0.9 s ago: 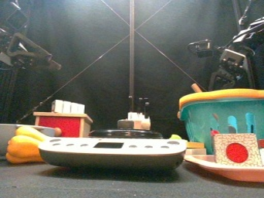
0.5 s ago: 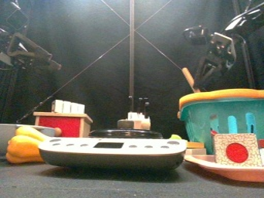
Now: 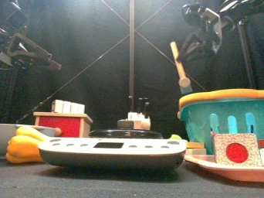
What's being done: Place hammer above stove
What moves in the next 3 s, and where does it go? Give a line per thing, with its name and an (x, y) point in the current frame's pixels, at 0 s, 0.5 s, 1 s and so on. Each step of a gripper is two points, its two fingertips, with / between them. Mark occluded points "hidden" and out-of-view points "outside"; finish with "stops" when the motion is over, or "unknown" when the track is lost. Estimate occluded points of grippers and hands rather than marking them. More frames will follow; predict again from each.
wooden toy hammer: (181, 72) (154, 71) (138, 107) (137, 123) (136, 128) hidden hidden
right gripper: (177, 60)/(180, 61) (151, 57)/(154, 59) (132, 92)/(135, 92) (132, 114)/(135, 113) (131, 121)/(134, 120) (126, 120)/(136, 123) (124, 119)/(136, 123)

